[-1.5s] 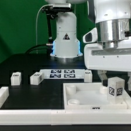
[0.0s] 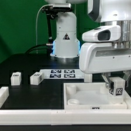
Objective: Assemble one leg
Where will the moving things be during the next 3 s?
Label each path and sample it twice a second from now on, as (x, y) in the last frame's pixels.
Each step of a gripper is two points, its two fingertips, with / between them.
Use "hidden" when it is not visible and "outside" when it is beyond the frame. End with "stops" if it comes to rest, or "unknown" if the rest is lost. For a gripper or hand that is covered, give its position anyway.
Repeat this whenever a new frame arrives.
gripper: (112, 88)/(122, 87) (112, 88)/(123, 88) (113, 87)/(122, 89) (112, 86)/(125, 89) (105, 86)/(130, 88) (106, 87)/(130, 86) (111, 87)/(124, 86)

